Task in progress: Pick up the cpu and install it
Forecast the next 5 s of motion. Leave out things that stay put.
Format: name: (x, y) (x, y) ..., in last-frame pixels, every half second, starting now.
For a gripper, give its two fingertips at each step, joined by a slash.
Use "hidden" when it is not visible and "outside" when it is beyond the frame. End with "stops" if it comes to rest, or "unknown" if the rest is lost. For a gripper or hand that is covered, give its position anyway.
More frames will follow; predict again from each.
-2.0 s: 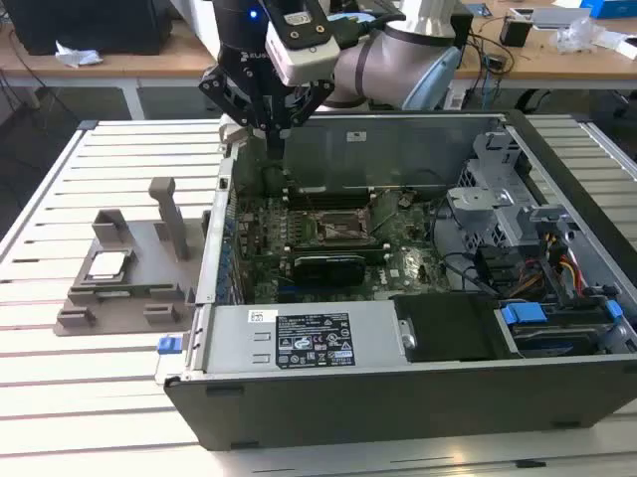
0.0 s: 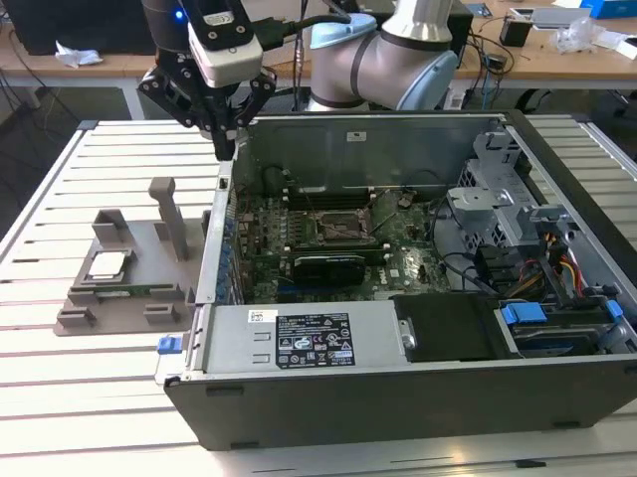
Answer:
gripper: (228, 156)/(228, 156) (220, 156)/(220, 156) (215, 156)/(214, 156) (212, 156)/(211, 156) (207, 157)/(207, 157) (200, 157)/(199, 157) (180, 158)/(179, 158) (164, 158)/(163, 158) (151, 159)/(150, 159) (137, 159)/(137, 159) (123, 159)/(122, 159)

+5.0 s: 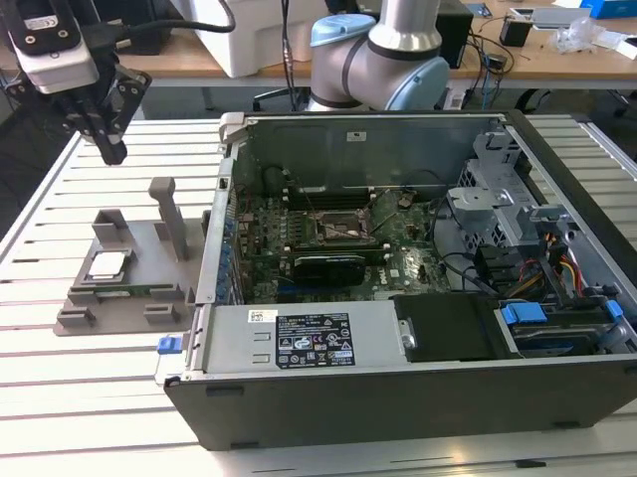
gripper: (123, 159)/(122, 159) (110, 160)/(109, 160) (99, 160)/(99, 160) (92, 161)/(92, 161) (86, 161)/(86, 161) (77, 162)/(76, 161) (68, 162)/(67, 162) (52, 156)/(52, 156) (46, 155)/(45, 155) stops

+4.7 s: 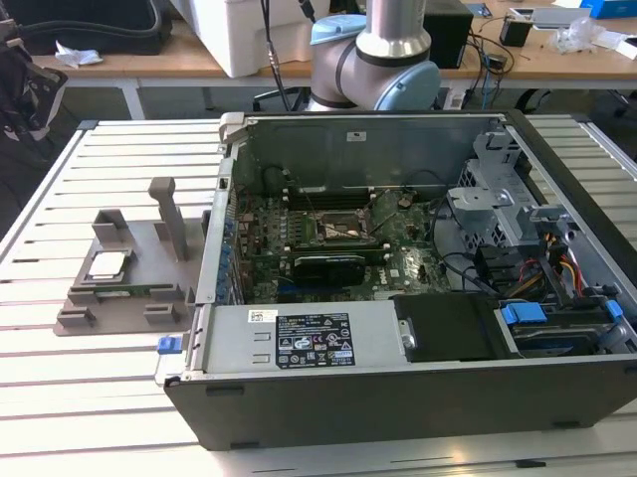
gripper: (46, 155)/(45, 155) (46, 155)/(45, 155) (55, 155)/(35, 155) (63, 155)/(23, 154) (63, 156)/(22, 156) (63, 158)/(23, 158) (67, 165)/(27, 165) (74, 173)/(35, 174) (76, 178)/(37, 179) (79, 184)/(41, 185) (81, 188)/(43, 189)

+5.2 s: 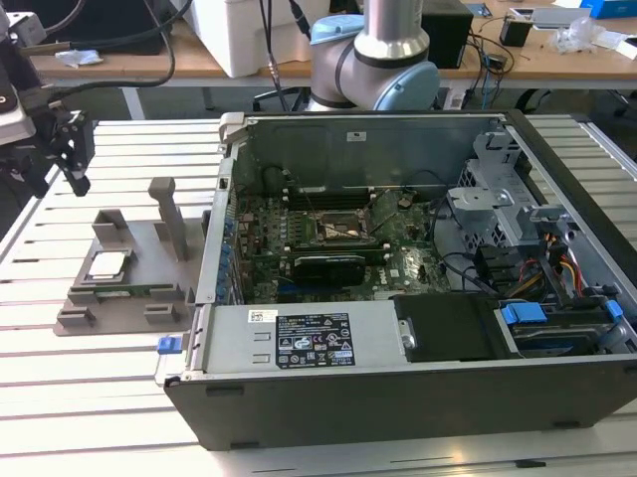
gripper: (81, 190)/(44, 191) (85, 197)/(48, 197) (87, 202)/(50, 203) (89, 207)/(53, 208) (91, 212)/(56, 212) (94, 217)/(58, 217) (96, 220)/(61, 221) (97, 224)/(62, 225) (99, 227)/(64, 228) (101, 231)/(66, 232) (103, 235)/(69, 236)

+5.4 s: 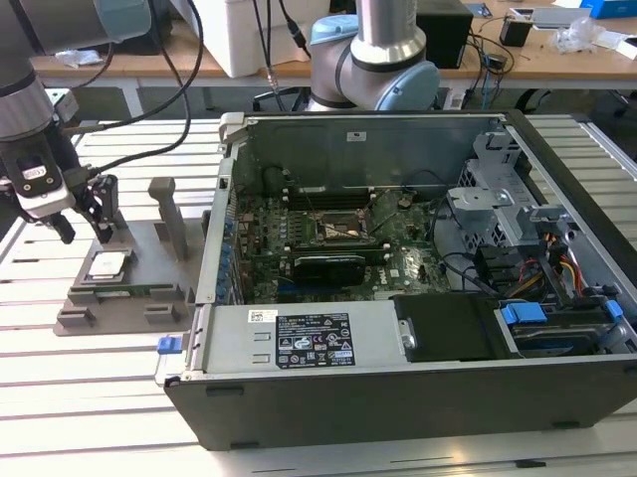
gripper: (104, 238)/(70, 238) (106, 243)/(73, 243) (108, 247)/(76, 248) (111, 252)/(78, 253) (115, 256)/(83, 258) (117, 259)/(85, 261) (119, 261)/(87, 263) (119, 261)/(87, 264) (122, 261)/(84, 264) stops

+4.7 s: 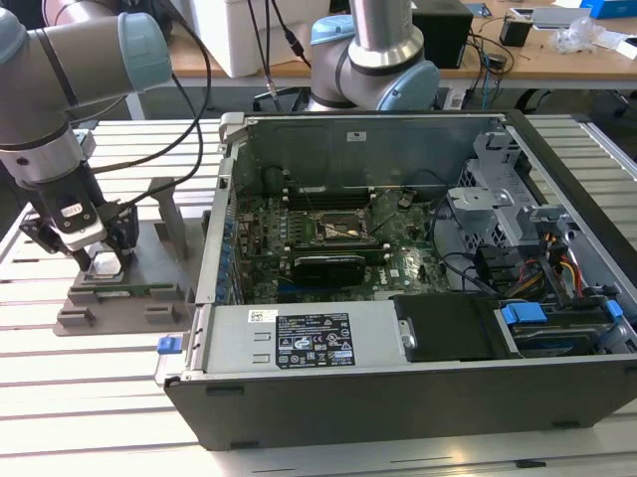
square silver CPU: (108, 264) (108, 264) (108, 264) (108, 264) (108, 264) (106, 262) (103, 257) (98, 248) (92, 239) (86, 231) (84, 226)
gripper: (124, 264)/(87, 266) (124, 265)/(87, 268) (125, 266)/(88, 269) (122, 267)/(90, 269) (122, 267)/(90, 269) (122, 267)/(90, 269) (119, 261)/(86, 263) (115, 250)/(81, 252) (111, 243)/(77, 246) (106, 233)/(71, 236) (103, 227)/(67, 229)

